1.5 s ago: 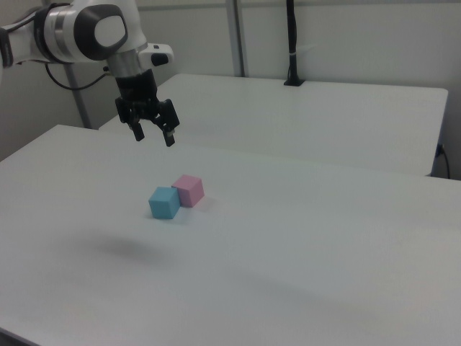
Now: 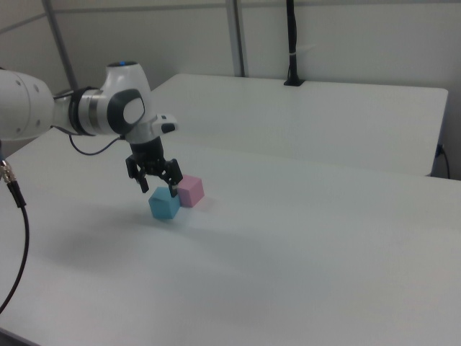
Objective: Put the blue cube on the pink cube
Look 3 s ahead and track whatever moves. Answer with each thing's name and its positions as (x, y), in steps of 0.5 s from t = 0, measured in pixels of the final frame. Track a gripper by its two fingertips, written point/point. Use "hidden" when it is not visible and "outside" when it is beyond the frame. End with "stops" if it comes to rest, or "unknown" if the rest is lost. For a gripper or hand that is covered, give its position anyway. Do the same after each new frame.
blue cube: (164, 203) (163, 200) (161, 197) (174, 182) (185, 172) stops
gripper: (173, 195)/(146, 191) (176, 202)/(151, 198) (170, 203)/(154, 200) (182, 172)/(167, 169) (193, 176)/(179, 172) (197, 161)/(174, 154) (171, 138)/(147, 131)

